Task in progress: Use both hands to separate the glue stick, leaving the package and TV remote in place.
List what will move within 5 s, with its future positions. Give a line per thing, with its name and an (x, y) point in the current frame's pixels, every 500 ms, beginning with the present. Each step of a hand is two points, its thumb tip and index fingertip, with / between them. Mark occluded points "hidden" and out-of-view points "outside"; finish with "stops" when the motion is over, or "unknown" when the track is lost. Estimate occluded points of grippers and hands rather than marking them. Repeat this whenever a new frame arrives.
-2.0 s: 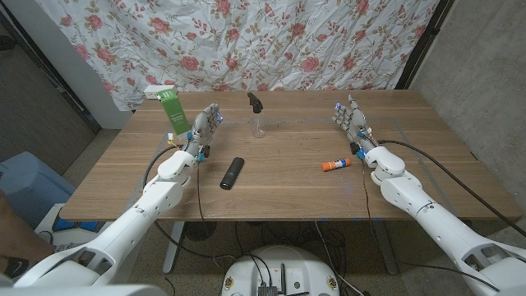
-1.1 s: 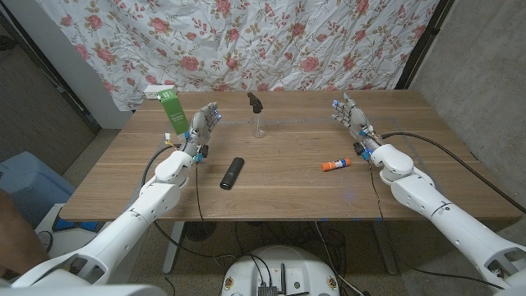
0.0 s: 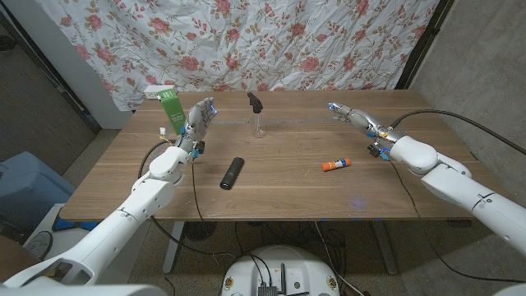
right robot hand: (334, 118)/(330, 104) (330, 120)/(328, 112) (330, 127)/(330, 115) (333, 137)/(332, 118) (338, 146)/(332, 123) (344, 151)/(331, 132) (346, 158)/(333, 137) (348, 164)/(335, 142) (348, 168)/(336, 146) (347, 171)/(334, 151) (345, 173)/(332, 155)

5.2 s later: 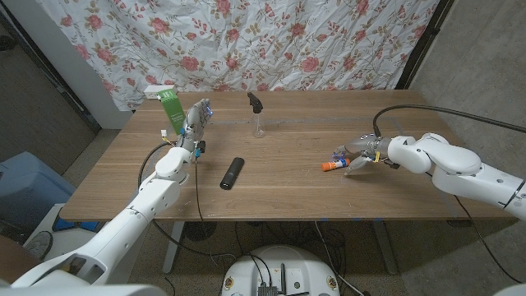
glue stick body: (339, 164) (339, 164) (339, 164) (339, 164) (339, 164) (339, 164) (338, 163) (338, 162) (339, 157) (340, 152) (338, 146)
orange glue stick cap: (326, 167) (326, 167) (326, 167) (326, 167) (326, 167) (326, 167) (326, 166) (326, 166) (327, 161) (327, 154) (325, 147)
left robot hand: (203, 105)/(208, 99) (203, 106)/(208, 101) (202, 107)/(208, 102) (202, 108)/(207, 102) (201, 108)/(207, 102) (201, 108)/(206, 103) (201, 109)/(206, 103) (201, 109)/(206, 103) (202, 109)/(207, 103) (205, 109)/(210, 104) (212, 112)/(217, 106)
right robot hand: (344, 173)/(332, 157) (343, 172)/(332, 160) (342, 171)/(333, 160) (342, 170)/(334, 160) (341, 169)/(335, 160) (341, 168)/(336, 160) (341, 167)/(336, 160) (340, 165)/(335, 158) (341, 160)/(337, 154) (340, 154)/(338, 148) (339, 149)/(337, 142)

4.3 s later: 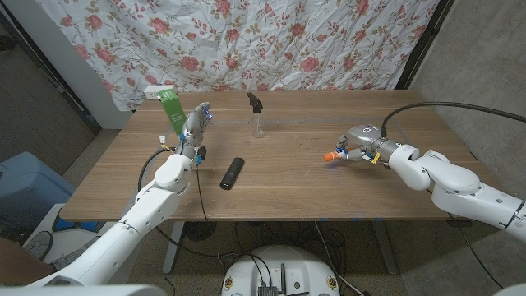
glue stick body: (340, 154) (339, 148) (337, 143) (335, 138) (330, 136) (327, 135) (324, 133) (321, 132) (319, 132) stops
orange glue stick cap: (328, 156) (326, 150) (324, 143) (322, 138) (318, 136) (314, 134) (312, 132) (309, 132) (306, 131) stops
left robot hand: (203, 109)/(208, 103) (209, 111)/(214, 105) (215, 113)/(220, 107) (223, 116)/(227, 110) (234, 118)/(239, 112) (246, 120)/(251, 114) (260, 122)/(265, 117) (272, 124)/(278, 119) (281, 126)/(287, 120) (288, 128)/(294, 122) (293, 129)/(298, 124)
right robot hand: (341, 156)/(338, 150) (340, 151)/(337, 145) (338, 146)/(337, 139) (336, 141)/(335, 134) (333, 140)/(331, 132) (329, 139)/(327, 131) (326, 137)/(324, 129) (323, 136)/(322, 129) (320, 136)/(320, 129) stops

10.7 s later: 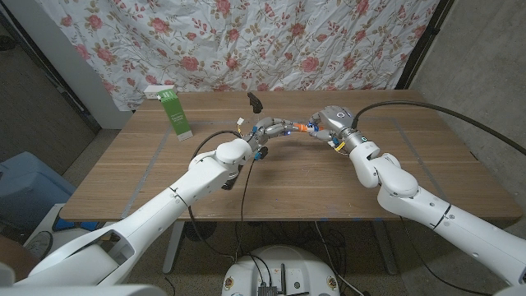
glue stick body: (310, 128) (311, 129) (313, 130) (314, 130) (315, 131) (318, 131) (320, 131) (322, 132) (324, 133) (327, 135) (329, 138)
orange glue stick cap: (297, 127) (297, 128) (297, 128) (296, 128) (294, 128) (292, 128) (289, 130) (285, 132) (281, 134) (275, 135) (272, 137)
left robot hand: (295, 129)/(296, 124) (296, 130)/(296, 124) (295, 130)/(295, 124) (294, 130)/(294, 125) (293, 130)/(293, 125) (291, 131)/(291, 125) (287, 132)/(287, 126) (283, 134)/(283, 128) (279, 135)/(280, 129) (274, 137)/(275, 131) (271, 139)/(271, 132)
right robot hand: (310, 133)/(310, 125) (311, 134)/(311, 126) (313, 135)/(313, 126) (315, 135)/(315, 127) (316, 136)/(316, 127) (319, 136)/(318, 127) (321, 136)/(320, 128) (324, 137)/(323, 129) (326, 137)/(325, 130) (329, 139)/(327, 132) (332, 142)/(329, 135)

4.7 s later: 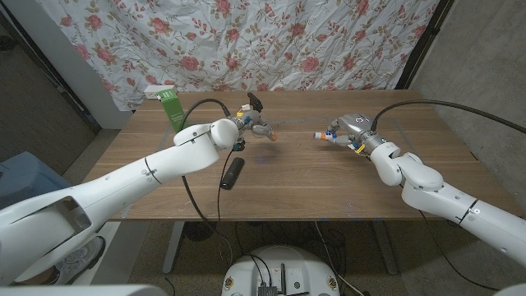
glue stick body: (328, 136) (329, 140) (330, 143) (331, 145) (331, 147) (331, 149) (331, 151) stops
left robot hand: (272, 138)/(272, 132) (270, 140)/(270, 133) (267, 141)/(268, 135) (265, 144)/(265, 137) (263, 147)/(263, 140) (261, 150)/(261, 142) (260, 153)/(259, 145) (258, 156)/(256, 148) (257, 158)/(252, 149) (258, 159)/(250, 149) (258, 159)/(248, 148)
right robot hand: (331, 141)/(329, 133) (332, 143)/(330, 136) (334, 146)/(331, 139) (334, 149)/(331, 141) (334, 151)/(332, 143) (334, 153)/(332, 146) (332, 156)/(331, 147) (331, 158)/(330, 149) (330, 158)/(329, 148) stops

